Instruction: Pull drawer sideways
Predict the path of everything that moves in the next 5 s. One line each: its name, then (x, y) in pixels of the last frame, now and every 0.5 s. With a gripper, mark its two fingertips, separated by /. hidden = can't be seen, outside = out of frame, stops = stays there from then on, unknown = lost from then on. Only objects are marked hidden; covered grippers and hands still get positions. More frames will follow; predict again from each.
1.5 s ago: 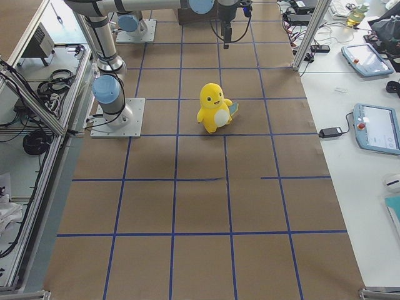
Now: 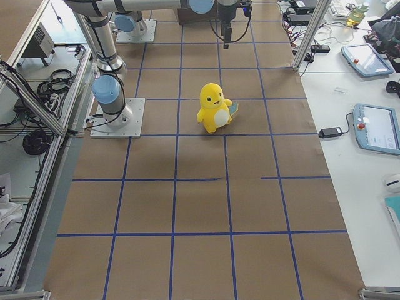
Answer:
robot's left gripper: outside/(212, 2) outside/(212, 8) outside/(208, 12) outside/(206, 8) outside/(207, 4) stops

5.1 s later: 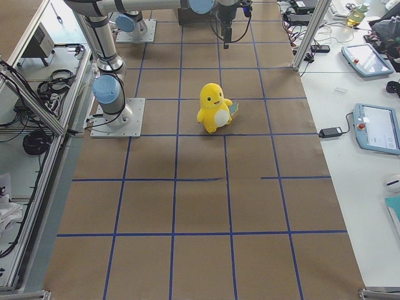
robot's left gripper: outside/(209, 2) outside/(209, 1) outside/(209, 1) outside/(210, 0) outside outside outside outside/(212, 0) outside/(213, 1) (214, 0)/(213, 3) (215, 2)/(214, 5)

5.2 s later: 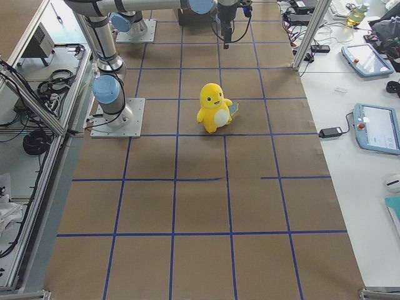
robot's left gripper: (215, 3)/(214, 7) (215, 5)/(215, 8) (216, 6)/(215, 9) (216, 7)/(216, 10) (217, 7)/(216, 11) (218, 3)/(216, 14) outside/(222, 13) outside/(224, 5) outside outside outside

